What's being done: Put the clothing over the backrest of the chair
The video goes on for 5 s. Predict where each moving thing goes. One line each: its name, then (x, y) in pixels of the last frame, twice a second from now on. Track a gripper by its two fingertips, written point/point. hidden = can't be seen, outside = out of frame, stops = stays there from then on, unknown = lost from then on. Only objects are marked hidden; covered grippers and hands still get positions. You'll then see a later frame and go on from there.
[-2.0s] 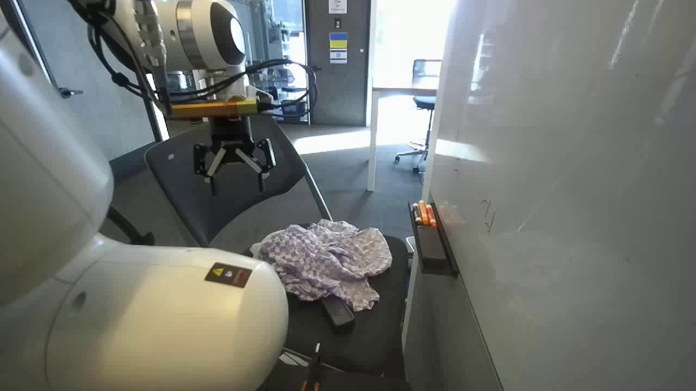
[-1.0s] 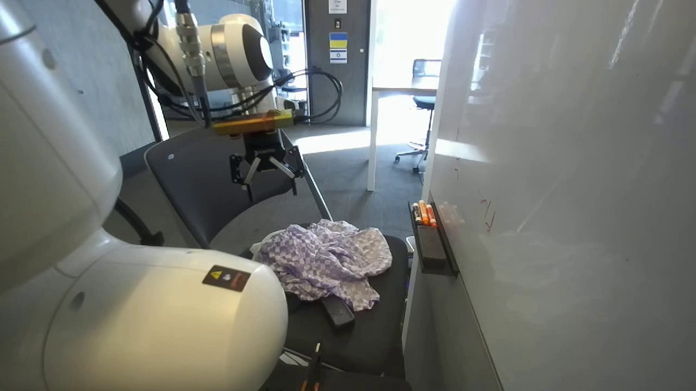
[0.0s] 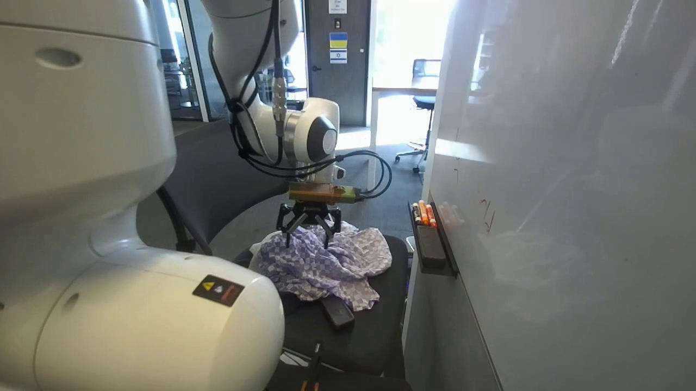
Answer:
purple patterned scarf: (323, 262) (323, 262) (323, 263) (322, 262) (321, 261) (309, 242) (296, 213) (276, 191) (255, 171) (234, 150) (229, 153)
gripper: (325, 248)/(290, 248) (323, 261)/(291, 261) (323, 270)/(293, 270) (313, 276)/(299, 276) (303, 266)/(302, 267) (285, 213)/(284, 213) (277, 163)/(276, 163) (246, 121)/(245, 121) (223, 87)/(221, 87) (179, 102)/(177, 103) (148, 117)/(147, 117)

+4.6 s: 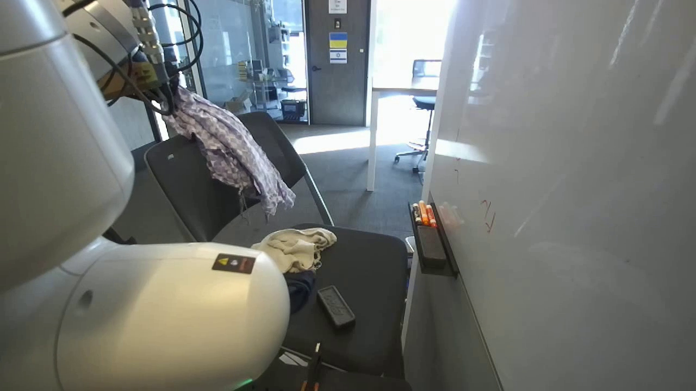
gripper: (173, 105)/(172, 106) (140, 120)/(138, 120) (144, 127)/(125, 127) (177, 117)/(138, 120) (232, 93)/(196, 93) (290, 133)/(258, 134) (335, 201)/(304, 202) (336, 240)/(306, 240) (337, 245)/(309, 246) (327, 257)/(300, 256) (321, 259)/(303, 258)

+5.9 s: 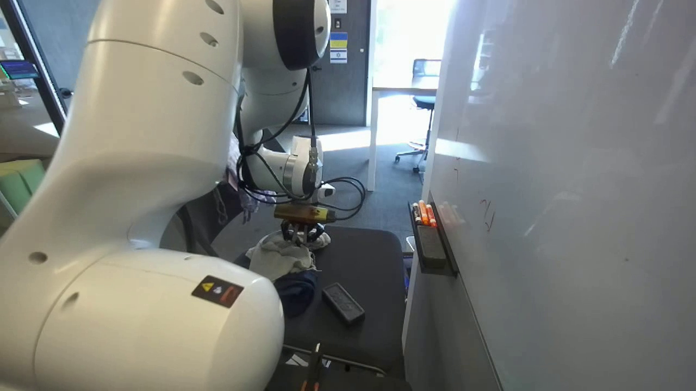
gripper: (304, 252)/(301, 252) (292, 219)/(289, 218) (295, 182)/(291, 182) (291, 150)/(287, 150) (292, 173)/(274, 173) (306, 215)/(274, 216) (310, 238)/(280, 239) (325, 243)/(297, 245) (329, 246)/(305, 248) (323, 248)/(313, 248) (317, 247)/(313, 247)

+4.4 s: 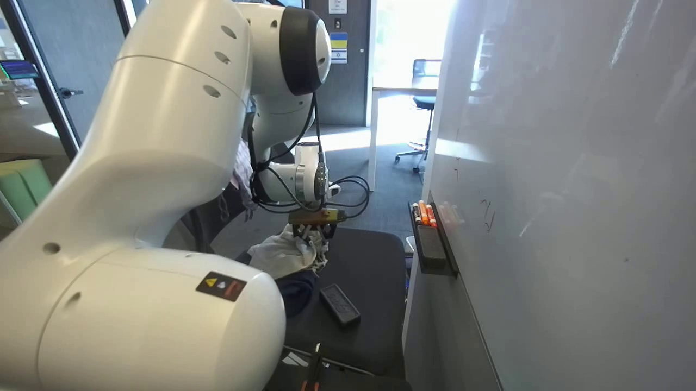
cream cloth: (289, 250) (292, 244) (294, 237) (295, 229) (271, 192) (238, 158) (195, 151) (188, 163) (190, 169) (188, 173) (187, 174)
gripper: (324, 248)/(310, 248) (319, 248)/(315, 248) (315, 230)/(311, 230) (320, 191)/(316, 192) (287, 153)/(284, 154) (239, 100)/(234, 101) (168, 92)/(162, 93) (140, 136)/(134, 136) (158, 152)/(140, 154) (166, 128)/(121, 130) (192, 86)/(143, 80)

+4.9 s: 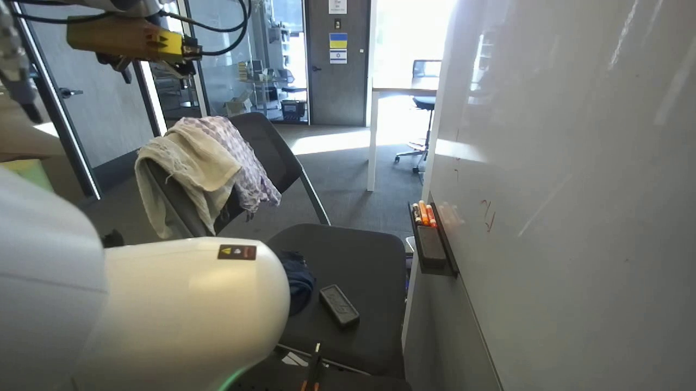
navy blue garment: (275, 281) (275, 281) (275, 281) (275, 281) (275, 281) (276, 283) (276, 282) (274, 266) (278, 229) (281, 191) (248, 147)
gripper: (183, 86)/(134, 82) (254, 123)/(213, 119) (301, 191)/(263, 191) (306, 247)/(269, 250) (314, 270)/(280, 274) (318, 288)/(286, 291) (311, 292)/(294, 293) (299, 270)/(295, 270) (305, 206)/(301, 207) (293, 155)/(289, 156) (245, 108)/(241, 110)

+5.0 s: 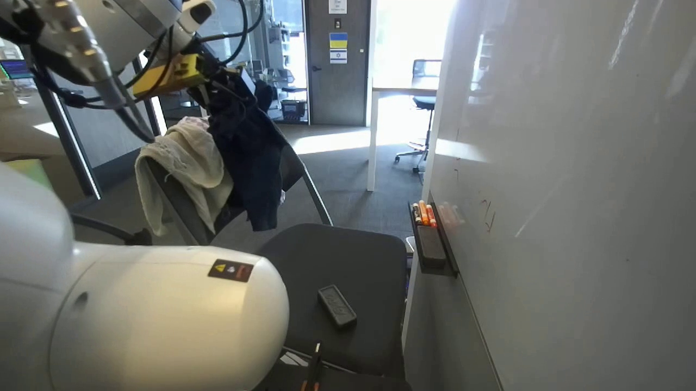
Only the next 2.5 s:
navy blue garment: (248, 147) (213, 140) (199, 141) (207, 155) stops
gripper: (245, 108)/(241, 110) (195, 97)/(190, 97) (151, 112)/(148, 112) (191, 123)/(174, 121) (185, 121)/(148, 117) (177, 93)/(135, 88)

